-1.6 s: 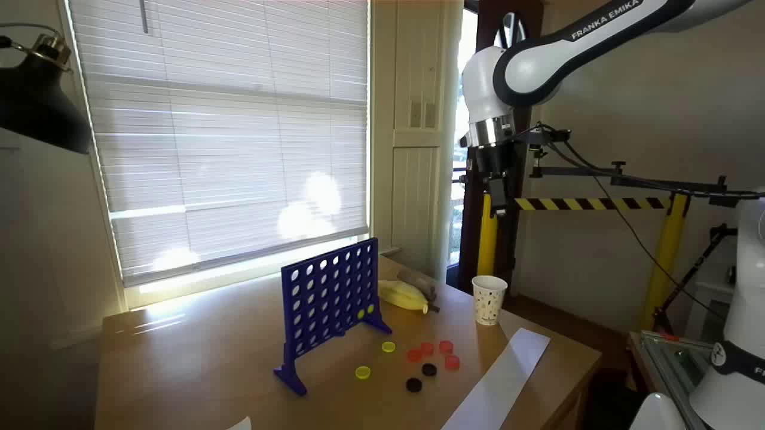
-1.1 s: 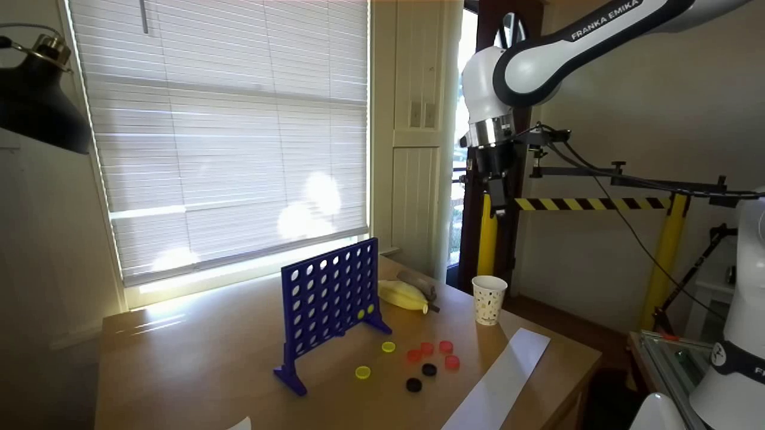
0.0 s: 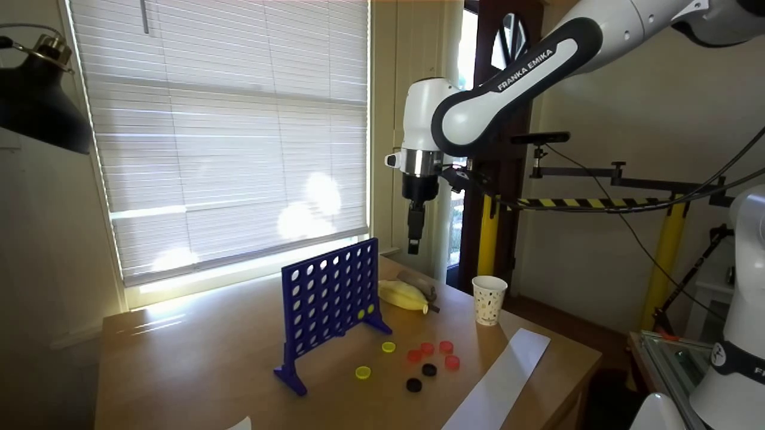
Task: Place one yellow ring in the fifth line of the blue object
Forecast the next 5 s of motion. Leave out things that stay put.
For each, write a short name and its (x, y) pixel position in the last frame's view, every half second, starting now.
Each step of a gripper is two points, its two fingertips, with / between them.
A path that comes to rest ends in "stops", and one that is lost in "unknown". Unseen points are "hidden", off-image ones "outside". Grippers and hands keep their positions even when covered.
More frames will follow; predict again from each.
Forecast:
gripper: (414, 237)/(413, 252) (413, 241)/(411, 255) (399, 253)/(389, 268) (382, 288)/(368, 304) (382, 288)/(368, 305) (381, 306)/(366, 324) (384, 328)/(369, 347) (371, 336)/(356, 356) (362, 347)/(348, 369) (358, 351)/(343, 374) (357, 351)/(343, 374)

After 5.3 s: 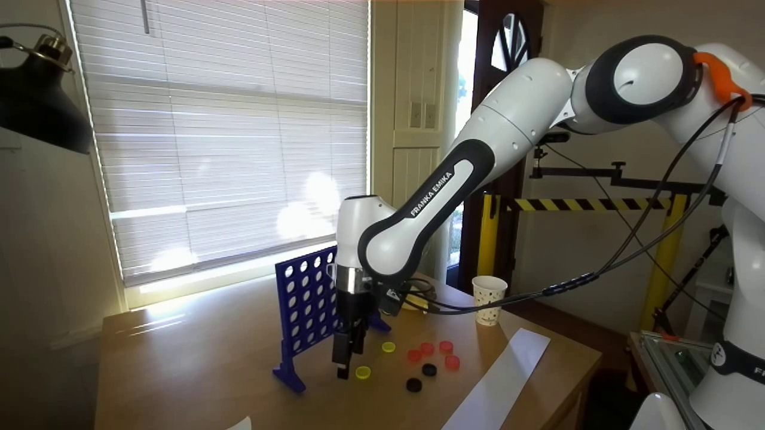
gripper: (359, 352)/(345, 375) (355, 355)/(343, 380) (352, 359)/(340, 385) (351, 363)/(337, 390) (352, 362)/(337, 390) (351, 367)/(336, 397) (349, 383)/(329, 418) (349, 366)/(329, 401) (346, 365)/(324, 399) (343, 367)/(324, 394) (340, 374)/(328, 390)

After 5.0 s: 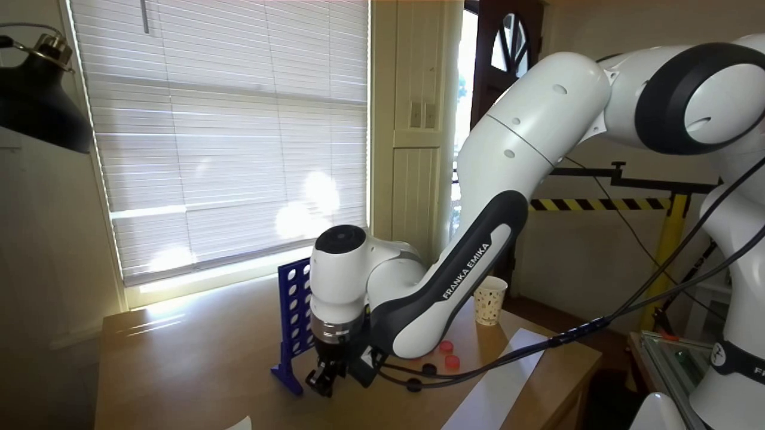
gripper: (340, 374)/(328, 390) (359, 362)/(333, 395) (367, 354)/(342, 387) (369, 351)/(344, 381) (375, 352)/(351, 379) (380, 349)/(355, 377) (378, 346)/(352, 373) (370, 348)/(345, 374) (362, 358)/(337, 384) stops

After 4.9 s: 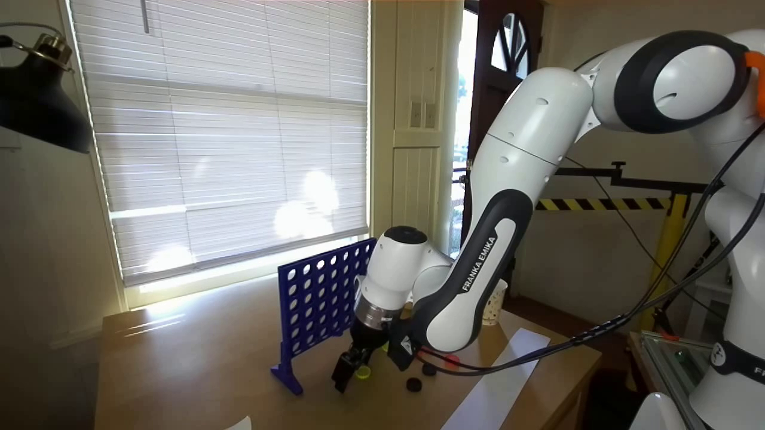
yellow ring: (362, 373) (362, 373) (362, 373) (362, 373) (362, 373) (362, 373) (362, 373) (362, 373) (359, 376) (356, 380) (347, 362)
gripper: (363, 361)/(341, 387) (365, 361)/(345, 387) (367, 360)/(347, 387) (368, 359)/(348, 384) (364, 363)/(353, 377) (370, 361)/(355, 381) (366, 366)/(358, 376) (366, 366)/(359, 376) (366, 367)/(359, 377) (359, 372)/(352, 383) (349, 352)/(341, 364)

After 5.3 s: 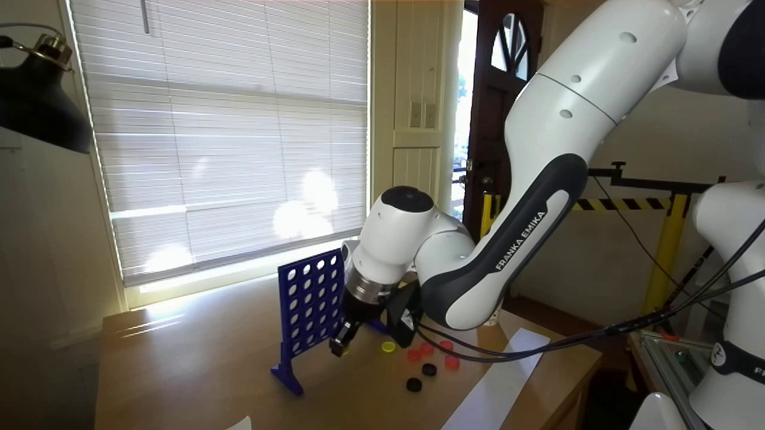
yellow ring: (341, 350) (335, 340) (336, 320) (337, 300) (345, 288) (355, 278) (361, 272) (359, 269) (356, 256) (356, 242) (361, 231)
gripper: (345, 339)/(337, 351) (338, 330)/(330, 342) (332, 306)/(324, 319) (337, 287)/(329, 300) (348, 271)/(340, 284) (356, 267)/(348, 279) (366, 268)/(357, 279) (365, 266)/(357, 277) (360, 253)/(351, 263) (361, 236)/(352, 244) (367, 227)/(357, 234)

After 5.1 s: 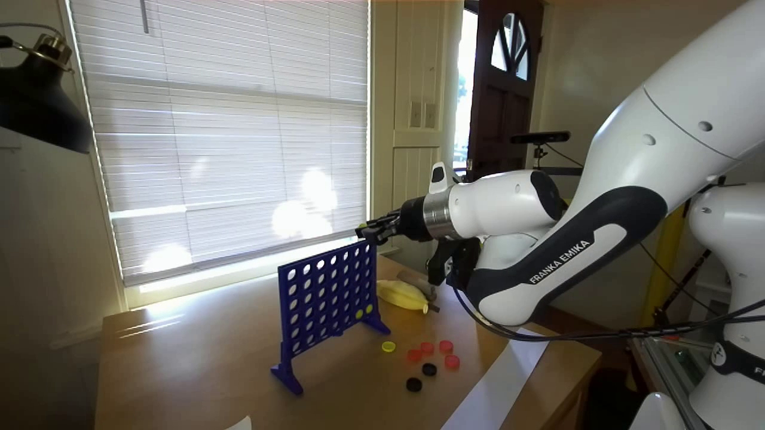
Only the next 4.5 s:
yellow ring: (362, 228) (361, 231) (361, 233) (361, 231) (360, 229) (356, 229) (351, 232) (346, 236) (343, 239) (341, 241)
gripper: (367, 227)/(357, 233) (368, 230)/(359, 235) (365, 231)/(356, 236) (367, 230)/(358, 235) (365, 227)/(356, 231) (361, 226)/(353, 230) (356, 229)/(347, 234) (351, 232)/(342, 237) (347, 235)/(338, 240) (346, 237)/(337, 242)

